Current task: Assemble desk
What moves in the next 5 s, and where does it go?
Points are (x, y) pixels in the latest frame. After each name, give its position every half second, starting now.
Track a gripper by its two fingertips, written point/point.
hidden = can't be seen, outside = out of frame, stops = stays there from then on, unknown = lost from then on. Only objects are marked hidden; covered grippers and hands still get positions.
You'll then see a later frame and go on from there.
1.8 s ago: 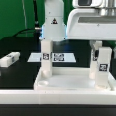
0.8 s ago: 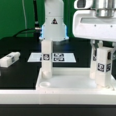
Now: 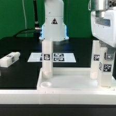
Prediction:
gripper: (106, 56)/(109, 59) (105, 55)/(113, 61) (103, 56)/outside (98, 57)/outside (96, 58)/outside (94, 58)/outside (100, 59)/(111, 59) (100, 58)/(112, 59) (99, 59)/(110, 60) (100, 58)/(108, 61) (101, 58)/(107, 61)

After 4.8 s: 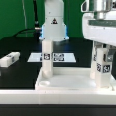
gripper: (101, 58)/(107, 61) (99, 58)/(110, 62) (95, 57)/outside (92, 58)/outside (92, 58)/outside (96, 59)/(112, 59) (98, 59)/(109, 60) (98, 59)/(109, 60) (101, 58)/(109, 61) (103, 58)/(109, 61) (101, 57)/(113, 62)

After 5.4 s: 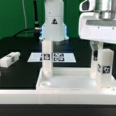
white square tabletop: (74, 82) (74, 82) (74, 82) (74, 82) (72, 81) (72, 81) (73, 81) (74, 82) stops
white desk leg: (105, 69) (105, 69) (105, 69) (104, 69) (102, 69) (102, 69) (103, 69) (104, 69) (104, 69) stops
gripper: (98, 57)/outside (96, 58)/outside (93, 59)/outside (91, 60)/(115, 60) (97, 60)/(108, 60) (96, 60)/(107, 61) (98, 59)/(108, 61) (101, 59)/(108, 61) (101, 58)/(110, 62) (95, 57)/(114, 63) (92, 58)/outside

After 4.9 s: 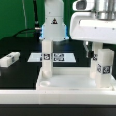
white square tabletop: (74, 82) (74, 82) (74, 82) (73, 81) (71, 80) (70, 79) (67, 78) stops
white desk leg: (105, 69) (105, 69) (104, 69) (102, 69) (100, 69) (97, 69) (92, 68) stops
white desk leg: (47, 56) (47, 56) (48, 56) (48, 55) (49, 53) (50, 52) (51, 51) (49, 52) stops
gripper: (93, 58)/outside (91, 59)/outside (90, 60)/(114, 60) (96, 60)/(108, 60) (96, 60)/(107, 61) (93, 59)/(105, 61) (85, 58)/(95, 61) (81, 48)/(102, 52) (58, 38)/(79, 41) (59, 39)/(80, 41) (27, 39)/(44, 41)

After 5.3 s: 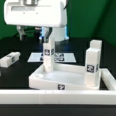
gripper: (25, 41)/(42, 43) (4, 48)/(19, 51) (2, 49)/(17, 53) outside/(7, 53) outside/(10, 53) outside/(12, 54) outside/(10, 55) outside/(10, 55) outside/(10, 58) outside/(10, 60) outside/(9, 62)

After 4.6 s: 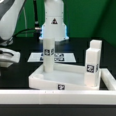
white desk leg: (10, 59) (10, 59) (9, 58) (9, 47) (8, 48) (9, 48) (8, 53) (12, 52) (16, 51) (21, 51) (35, 53)
gripper: outside/(10, 60) outside/(9, 62) outside/(6, 60) (0, 48)/(7, 49) outside/(6, 49) outside/(6, 47) outside/(6, 48) (11, 38)/(20, 39) (8, 39)/(17, 40) (15, 35)/(25, 37) (35, 36)/(45, 36)

